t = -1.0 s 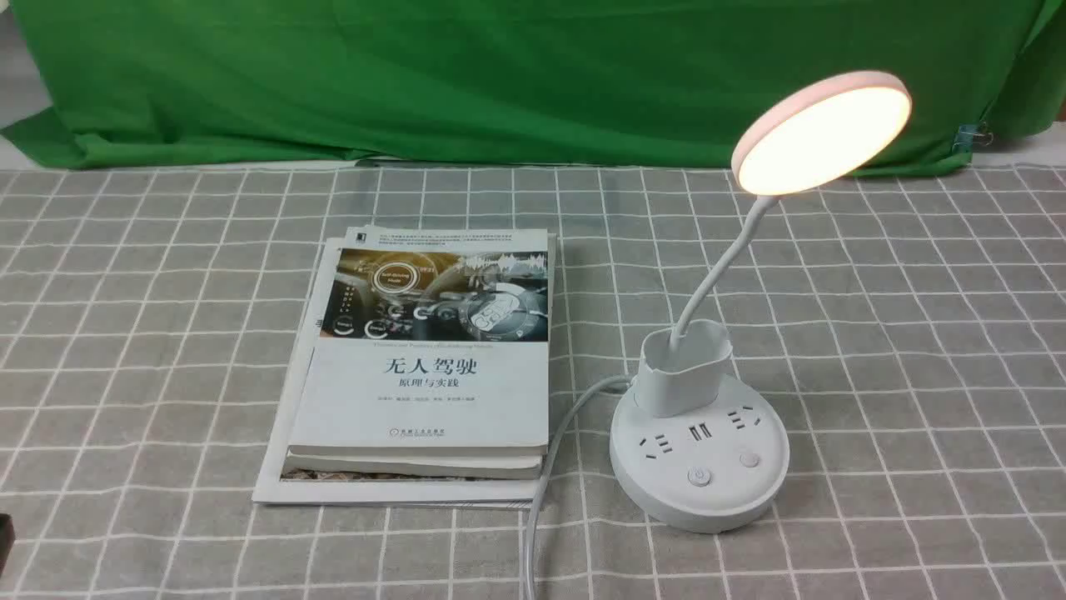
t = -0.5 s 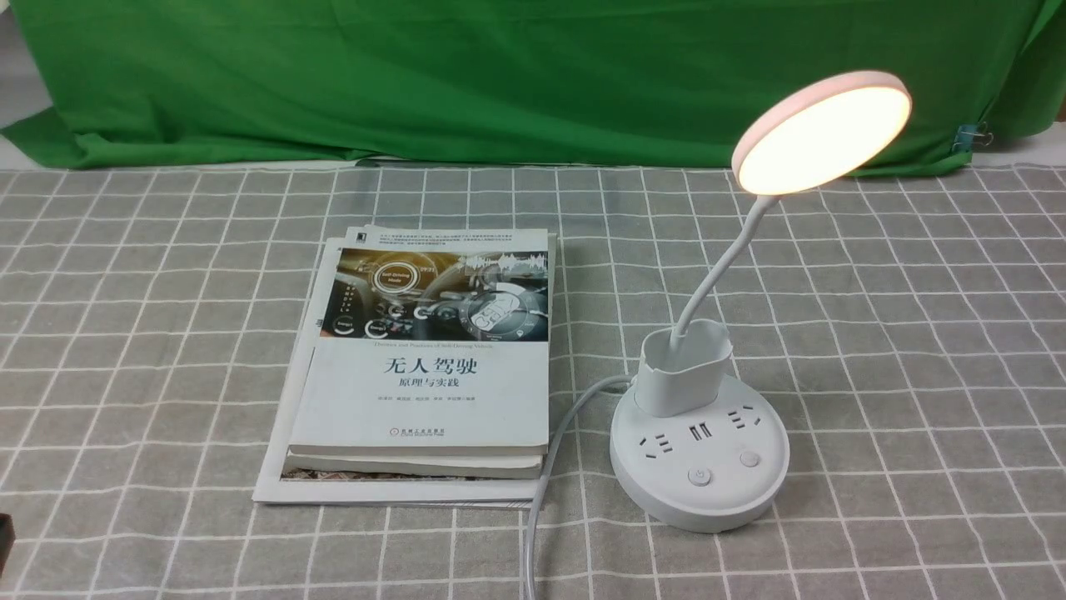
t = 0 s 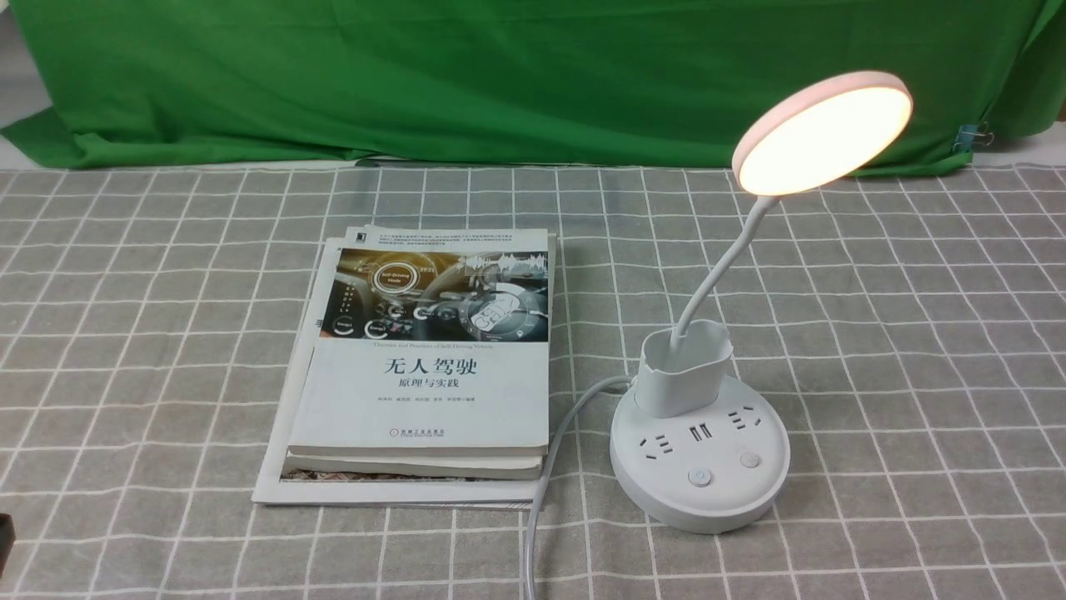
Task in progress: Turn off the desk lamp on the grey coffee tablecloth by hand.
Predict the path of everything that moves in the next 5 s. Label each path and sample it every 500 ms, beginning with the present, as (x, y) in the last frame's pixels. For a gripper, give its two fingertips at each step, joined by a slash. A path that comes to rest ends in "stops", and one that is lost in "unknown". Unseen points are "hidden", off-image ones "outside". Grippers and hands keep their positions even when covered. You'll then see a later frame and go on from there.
robot's right gripper: outside outside outside outside (830, 473)/(835, 472) (778, 438)/(782, 436) (740, 455)/(744, 454) (735, 410)/(739, 409) (733, 447)/(737, 446) (748, 438)/(752, 436) (745, 433)/(749, 432)

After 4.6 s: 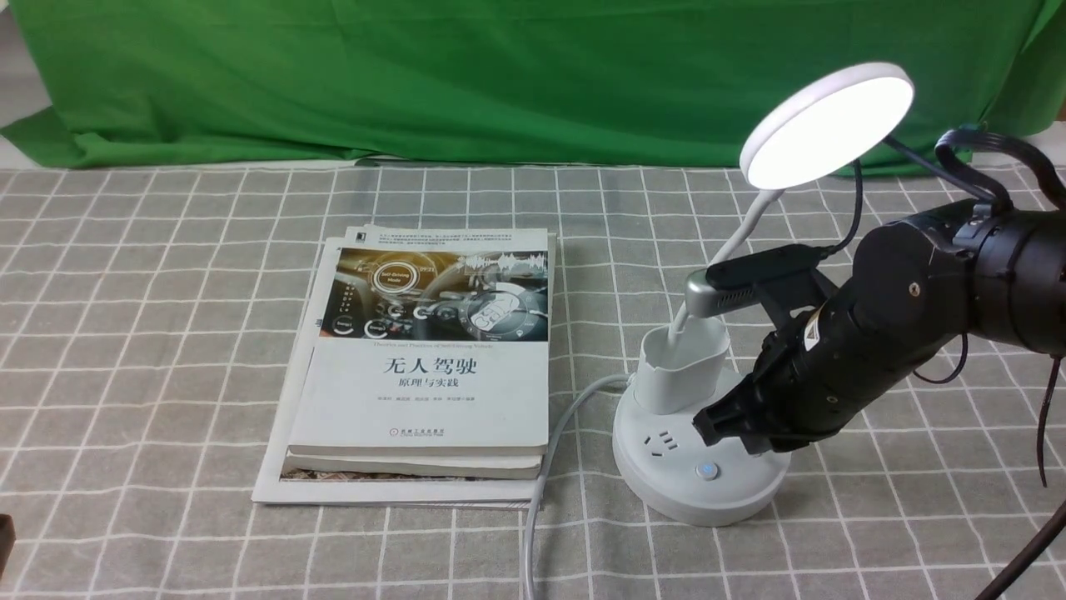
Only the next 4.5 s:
robot's right gripper: (750, 436)/(754, 434) (745, 432)/(749, 430) (755, 422)/(759, 420) (759, 449)/(764, 448) (917, 479)/(922, 478) (1025, 528)/(1031, 526) outside outside stops

